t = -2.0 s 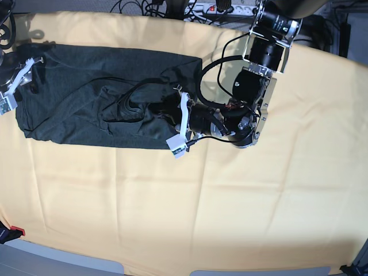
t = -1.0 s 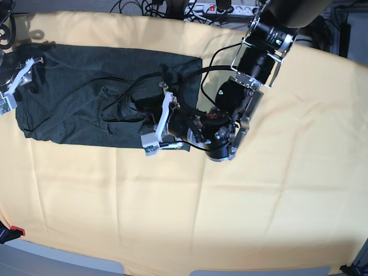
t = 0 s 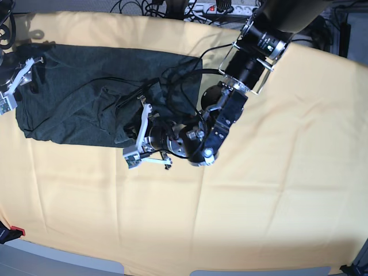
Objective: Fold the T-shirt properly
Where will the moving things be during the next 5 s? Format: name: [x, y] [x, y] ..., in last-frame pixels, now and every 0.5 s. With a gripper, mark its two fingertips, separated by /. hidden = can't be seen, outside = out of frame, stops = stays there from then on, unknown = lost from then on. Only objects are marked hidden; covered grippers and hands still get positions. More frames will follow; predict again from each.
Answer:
robot's left gripper: [125, 138]/[125, 137] [163, 135]/[163, 135] [161, 119]/[161, 119] [160, 105]/[160, 105] [132, 84]/[132, 84] [148, 111]/[148, 110] [142, 74]/[142, 73] [134, 131]/[134, 131] [165, 123]/[165, 123] [177, 124]/[177, 124] [173, 125]/[173, 125]
robot's right gripper: [36, 98]/[21, 103] [36, 98]/[21, 103] [36, 98]/[21, 103] [36, 98]/[21, 103] [36, 98]/[21, 103] [36, 98]/[21, 103] [36, 98]/[21, 103] [36, 98]/[21, 103] [35, 99]/[20, 104] [33, 105]/[18, 109] [32, 105]/[17, 109]

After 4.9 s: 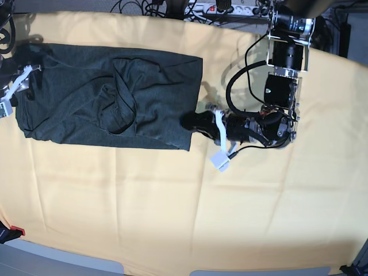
robot's left gripper: [184, 129]/[183, 128] [143, 102]/[143, 101] [142, 103]/[142, 102] [142, 103]/[142, 102] [142, 102]/[142, 102] [142, 102]/[142, 102] [141, 102]/[141, 102] [141, 102]/[141, 102] [135, 105]/[135, 104] [134, 106]/[133, 106] [144, 143]/[136, 119]
robot's right gripper: [32, 104]/[17, 108] [25, 104]/[9, 107] [19, 100]/[7, 95] [20, 95]/[11, 90] [49, 90]/[41, 89] [50, 91]/[43, 90] [50, 99]/[45, 98] [39, 101]/[38, 101] [31, 100]/[30, 100] [26, 110]/[25, 111] [41, 115]/[40, 116]

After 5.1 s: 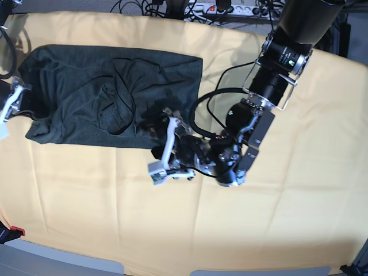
dark grey T-shirt: [113, 97] [129, 97] [143, 98] [150, 98] [152, 98] [152, 98] [152, 98] [152, 98] [152, 98] [152, 98] [155, 98]
robot's left gripper: [153, 153]/[143, 130] [203, 164]/[189, 145] [205, 155]/[192, 136] [205, 155]/[192, 136] [215, 165]/[200, 147] [222, 170]/[207, 154] [196, 155]/[188, 136] [154, 129]/[149, 106] [137, 119]/[136, 117] [139, 109]/[139, 108] [168, 114]/[167, 113]
robot's right gripper: [47, 118]/[46, 119] [82, 130]/[81, 132] [166, 134]/[165, 136] [197, 149]/[195, 151] [208, 144]/[192, 168] [154, 116]/[141, 137] [121, 115]/[105, 133] [80, 116]/[63, 128] [70, 119]/[65, 123] stops

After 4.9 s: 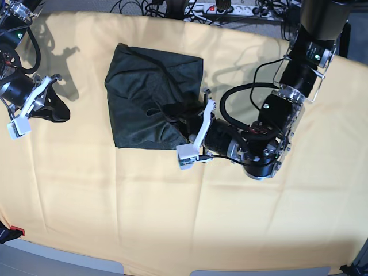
dark grey T-shirt: [154, 98] [158, 99] [160, 99] [160, 99] [160, 99] [160, 99] [160, 99] [162, 100] [168, 103] stops
robot's left gripper: [166, 115]/[166, 114] [184, 113]/[184, 112] [196, 124]/[190, 98] [238, 166]/[219, 148] [221, 148]/[206, 126] [209, 144]/[209, 143] [214, 150]/[202, 135] [210, 142]/[210, 142] [226, 168]/[226, 167] [235, 166]/[221, 153] [226, 130]/[220, 117]

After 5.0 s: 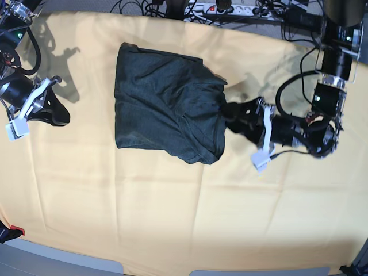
robot's left gripper: [226, 130]/[220, 117] [213, 83]/[210, 66] [223, 81]/[223, 81] [216, 75]/[215, 72] [201, 81]/[201, 81] [220, 71]/[220, 70] [223, 74]/[220, 63] [205, 64]/[205, 63] [187, 38]/[187, 38] [184, 40]/[184, 40] [181, 42]/[181, 41]
robot's right gripper: [68, 124]/[65, 126] [68, 125]/[65, 127] [68, 125]/[65, 127] [68, 125]/[65, 127] [68, 125]/[65, 127] [68, 125]/[65, 127] [68, 128]/[65, 130] [103, 152]/[103, 152] [117, 162]/[117, 163] [125, 158]/[125, 159] [137, 150]/[137, 151]

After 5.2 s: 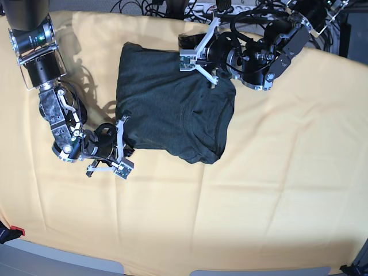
dark grey T-shirt: [172, 102] [171, 104] [168, 114] [163, 123] [164, 123] [166, 119] [167, 116] [168, 113] stops
robot's left gripper: [181, 43]/[181, 43] [184, 68]/[184, 67] [194, 100]/[194, 100] [202, 152]/[202, 152] [218, 159]/[218, 159] [226, 173]/[226, 173] [250, 201]/[250, 201] [244, 185]/[244, 185] [278, 169]/[278, 169] [286, 89]/[285, 89] outside
robot's right gripper: [137, 148]/[136, 148] [129, 134]/[129, 135] [123, 106]/[123, 107] [118, 92]/[118, 93] [99, 110]/[98, 110] [107, 115]/[107, 115] [137, 82]/[136, 82] [101, 107]/[100, 108] [54, 99]/[53, 100] [28, 46]/[27, 46] outside

